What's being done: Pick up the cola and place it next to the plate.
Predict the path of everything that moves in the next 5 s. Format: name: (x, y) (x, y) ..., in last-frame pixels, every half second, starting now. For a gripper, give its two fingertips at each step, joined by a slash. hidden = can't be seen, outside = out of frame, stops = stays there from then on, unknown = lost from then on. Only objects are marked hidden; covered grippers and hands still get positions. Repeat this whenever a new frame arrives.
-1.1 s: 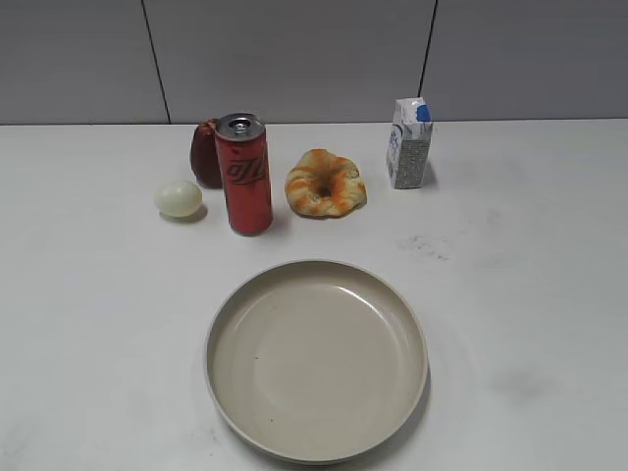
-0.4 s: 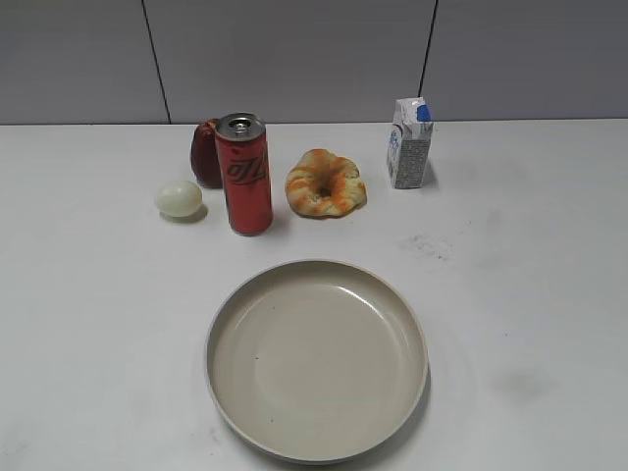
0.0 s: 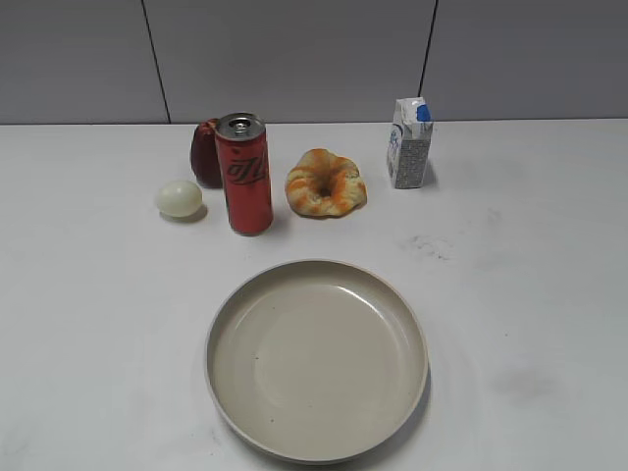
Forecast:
red cola can: (244, 174) (244, 174) (244, 174) (244, 174) (244, 174) (240, 156) (208, 151) (126, 222) (146, 287) (154, 298) (156, 299)
robot's right gripper: outside (482, 124)/(541, 110) (264, 85)/(323, 63) (213, 116)/(265, 93) (211, 145)/(259, 121) (216, 141)/(251, 122) (186, 91)/(229, 71) (56, 190)/(110, 157) (87, 254)/(136, 217) (97, 271)/(144, 235) (86, 269)/(145, 223)

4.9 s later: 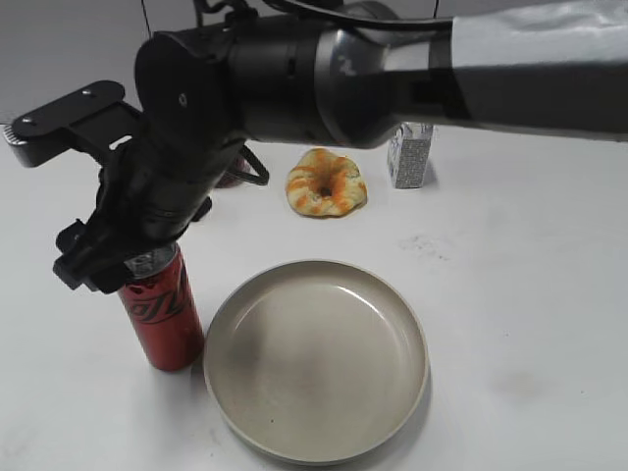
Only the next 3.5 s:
robot's right gripper: (93, 279)/(151, 234) (71, 114)/(146, 78) (408, 91)/(468, 71) outside outside stops

